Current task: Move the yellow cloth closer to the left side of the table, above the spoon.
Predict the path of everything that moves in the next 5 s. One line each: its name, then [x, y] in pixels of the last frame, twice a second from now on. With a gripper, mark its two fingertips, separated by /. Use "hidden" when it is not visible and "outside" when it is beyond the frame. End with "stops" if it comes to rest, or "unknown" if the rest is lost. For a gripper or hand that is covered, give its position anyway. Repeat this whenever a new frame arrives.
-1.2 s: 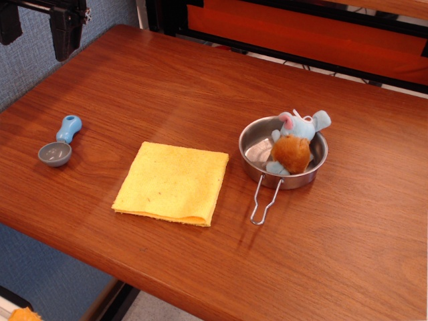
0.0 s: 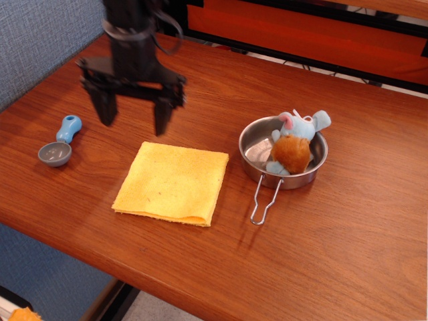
yellow cloth: [173, 183] [173, 183] [172, 183] [157, 170] [148, 147] [154, 124] [152, 112] [141, 108] [136, 104] [139, 102] [139, 102]
black robot gripper: [108, 126]/[159, 136] [142, 162]/[192, 168] [153, 182]/[201, 186] [139, 170]/[185, 174] [131, 147]/[173, 152] [139, 123]/[178, 130] [138, 108]/[175, 116] [126, 99]/[163, 108] [115, 82]/[153, 92] [115, 61]/[155, 73] [165, 80]/[210, 95]

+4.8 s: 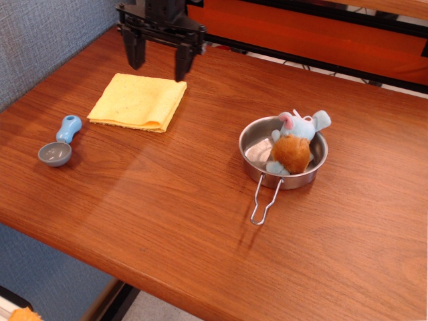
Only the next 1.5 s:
black robot gripper: [136, 69]/[179, 82] [206, 98]/[255, 117] [267, 128]/[329, 163] [292, 149]/[361, 194]

